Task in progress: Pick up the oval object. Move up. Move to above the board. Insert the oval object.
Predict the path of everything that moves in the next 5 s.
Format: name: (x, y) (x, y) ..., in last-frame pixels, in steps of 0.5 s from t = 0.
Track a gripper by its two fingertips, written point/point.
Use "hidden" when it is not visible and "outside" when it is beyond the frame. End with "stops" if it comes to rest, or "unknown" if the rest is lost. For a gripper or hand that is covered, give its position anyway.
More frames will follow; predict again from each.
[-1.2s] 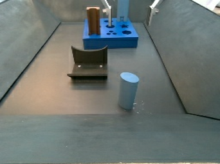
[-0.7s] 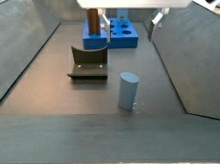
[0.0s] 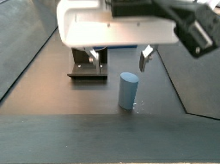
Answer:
light blue oval peg: (128, 91) (128, 91) (124, 90) (122, 87) (122, 83) (123, 75) (131, 59) (144, 36) (147, 8) hidden hidden
gripper: (102, 71)/(138, 69) (106, 87)/(140, 83) (116, 89)/(131, 87) (115, 88)/(129, 86) (114, 85)/(128, 83) (113, 71)/(129, 69) (122, 56)/(140, 55) (134, 31)/(156, 31) outside outside outside

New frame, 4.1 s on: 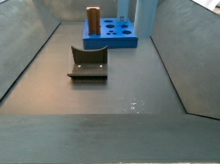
light blue oval peg: (146, 3) hidden hidden hidden hidden hidden (114, 0) (113, 0) (111, 0) (108, 1) (107, 5)
gripper: outside outside outside outside outside outside outside outside outside outside (105, 2)/(106, 4)

